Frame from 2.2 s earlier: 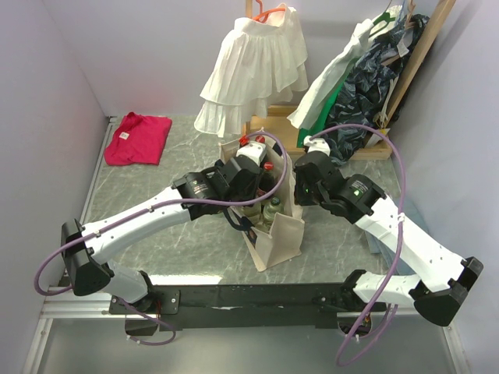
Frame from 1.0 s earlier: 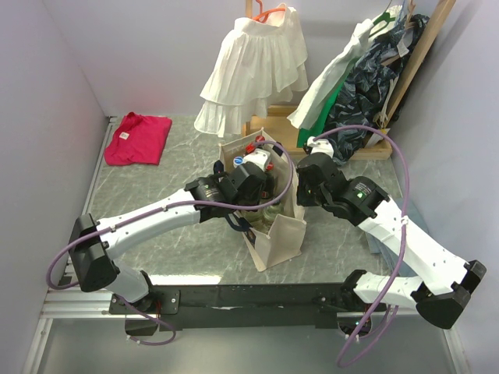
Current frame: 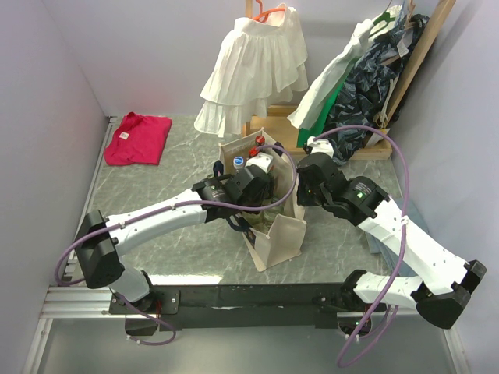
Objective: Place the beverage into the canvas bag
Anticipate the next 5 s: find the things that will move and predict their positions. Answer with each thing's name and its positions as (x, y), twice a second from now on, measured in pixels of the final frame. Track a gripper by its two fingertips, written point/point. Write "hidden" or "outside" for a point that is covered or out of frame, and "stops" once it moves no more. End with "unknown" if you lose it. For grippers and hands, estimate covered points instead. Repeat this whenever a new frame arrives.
robot's left gripper: (251, 199)/(259, 202) (251, 200)/(259, 203) (251, 201)/(259, 204) (247, 196)/(260, 200) (246, 191)/(261, 196) (244, 180)/(261, 185) (225, 157)/(249, 161) (185, 159)/(209, 157) (184, 174)/(208, 172) (193, 176)/(214, 175) (198, 177)/(219, 176)

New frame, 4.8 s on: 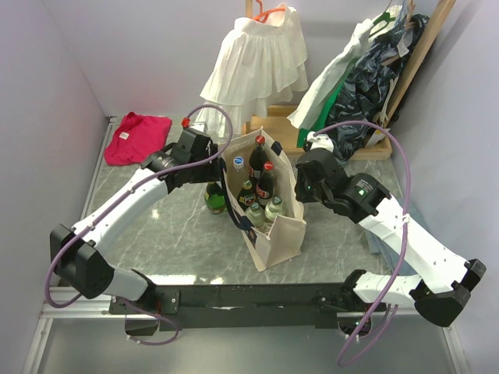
green glass bottle: (214, 196) (214, 196) (214, 196) (213, 196) (211, 197) (208, 199) (204, 199) (195, 182) (188, 171) (188, 169) (199, 165)
robot's left gripper: (197, 176)/(218, 175) (199, 179)/(218, 178) (200, 181)/(218, 181) (206, 179)/(215, 179) (207, 179)/(215, 179) (203, 182)/(211, 183) (200, 183)/(208, 184) (193, 161)/(202, 161) (182, 153)/(192, 154) (176, 141)/(186, 144) (193, 135)/(203, 138)

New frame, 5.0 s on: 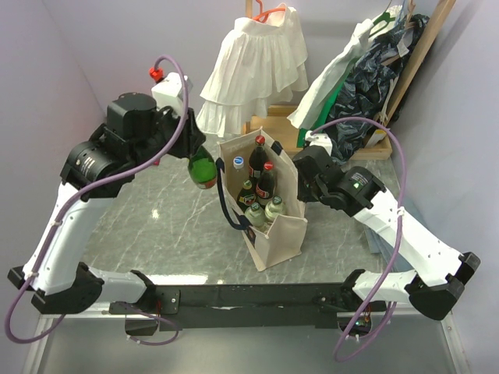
green glass bottle: (200, 164) (225, 163) (242, 167) (260, 175) (274, 187) (281, 200) (284, 203) (285, 207) (285, 212) hidden hidden
robot's left gripper: (196, 134)/(205, 137) (223, 134)/(232, 139) (245, 138)/(253, 143) (266, 145)/(274, 151) (279, 157)/(287, 163) (287, 173)/(295, 179) (290, 178)/(298, 183) (291, 182)/(298, 187) (296, 191)/(303, 197) (292, 199)/(299, 204) (291, 200)/(299, 205)
robot's right gripper: (302, 190)/(303, 190) (297, 188)/(310, 188) (297, 188)/(313, 188) (300, 192)/(315, 192) (304, 190)/(320, 191) (309, 188)/(326, 190) (311, 189)/(328, 190) stops

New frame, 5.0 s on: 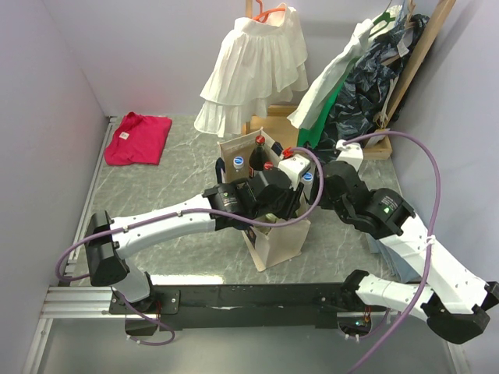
robot's left gripper: (291, 200)/(299, 205) (290, 202)/(298, 207) (291, 203)/(298, 208) (291, 207)/(298, 212) (289, 212)/(296, 216) (288, 213)/(295, 217) (288, 212)/(296, 217) (284, 207)/(299, 216) (281, 205)/(301, 217) (277, 201)/(301, 215) (275, 196)/(300, 210)
robot's right gripper: (313, 190)/(331, 192) (325, 200)/(345, 204) (330, 200)/(351, 204) (329, 200)/(352, 204) (328, 199)/(352, 203) (328, 199)/(351, 203) (326, 198)/(350, 203) stops

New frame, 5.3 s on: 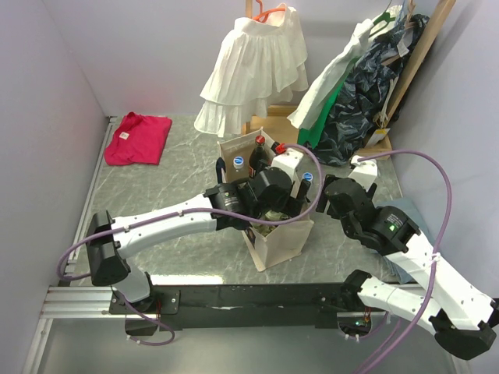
clear plastic water bottle: (303, 198) (303, 198) (303, 198) (303, 198) (303, 198) (303, 198) (304, 198) (307, 199) (312, 199) (316, 199) (318, 199)
robot's left gripper: (275, 187)/(301, 201) (261, 179)/(290, 192) (233, 164)/(265, 173) (215, 158)/(249, 165) (208, 156)/(241, 160) (207, 157)/(240, 161) (213, 159)/(245, 165) (211, 170)/(241, 176) (215, 190)/(236, 194) (218, 197)/(236, 201) (221, 200)/(232, 203)
robot's right gripper: (324, 196)/(348, 201) (322, 195)/(347, 201) (313, 184)/(337, 190) (301, 174)/(324, 179) (298, 177)/(315, 180) (306, 178)/(314, 179) (307, 180)/(316, 181) (312, 183)/(321, 184) (316, 182)/(325, 184) (320, 182)/(330, 183) (322, 181)/(331, 182)

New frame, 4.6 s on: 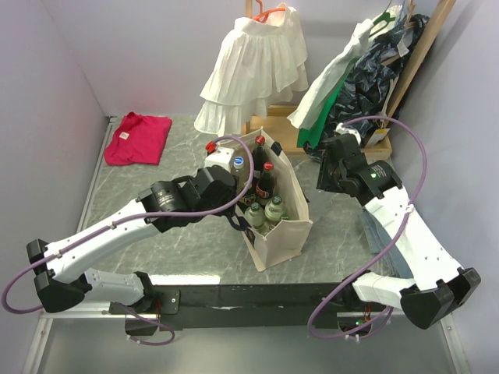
clear plastic water bottle: (317, 199) (318, 199) (321, 195) (326, 182) (332, 169) (331, 165) (325, 165) (313, 171) (297, 181) (285, 190) (273, 200)
robot's left gripper: (218, 198)/(235, 202) (222, 201)/(230, 203) (226, 202)/(226, 202) stops
robot's right gripper: (321, 182)/(330, 184) (322, 181)/(331, 182) (325, 176)/(334, 177) (333, 163)/(343, 164) (343, 150)/(354, 151) (347, 141)/(358, 142) (345, 133)/(356, 132) (332, 137)/(342, 135) (307, 148)/(317, 144) (289, 159)/(298, 154) (272, 172)/(281, 167)

